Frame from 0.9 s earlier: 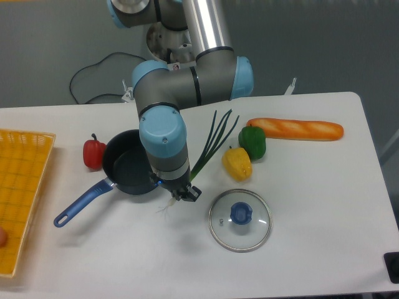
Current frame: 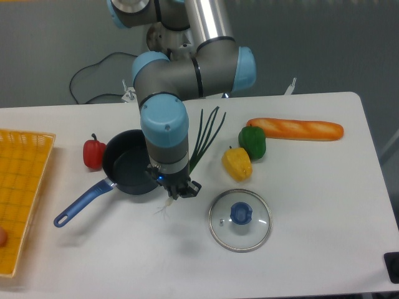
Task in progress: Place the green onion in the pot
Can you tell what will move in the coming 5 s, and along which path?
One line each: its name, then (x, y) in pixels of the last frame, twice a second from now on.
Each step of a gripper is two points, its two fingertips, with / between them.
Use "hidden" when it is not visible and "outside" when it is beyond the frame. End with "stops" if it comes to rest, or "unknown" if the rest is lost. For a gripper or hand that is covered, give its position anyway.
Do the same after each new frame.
green onion: (195, 155) (170, 155) (156, 163) (147, 168) (139, 172) (132, 176) (130, 180) (129, 183) (127, 186) (126, 181) (126, 180)
gripper: (178, 197)/(175, 195) (159, 194)/(155, 193) (149, 205)/(145, 205) (137, 210)/(133, 209) (129, 216)/(123, 215) (121, 215)/(116, 214) (118, 216)/(113, 215) (115, 222)/(110, 221) (114, 228)/(109, 226) (111, 217)/(106, 216) (112, 216)/(106, 215)

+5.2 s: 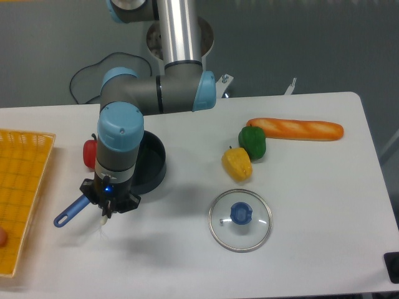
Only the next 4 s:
gripper: (111, 215)/(105, 213) (111, 216)/(105, 214) (111, 219)/(105, 217) (111, 217)/(105, 215) (109, 210)/(103, 208) (109, 208)/(103, 206) (125, 214)/(92, 199) (134, 219)/(99, 204) (184, 207)/(153, 188)

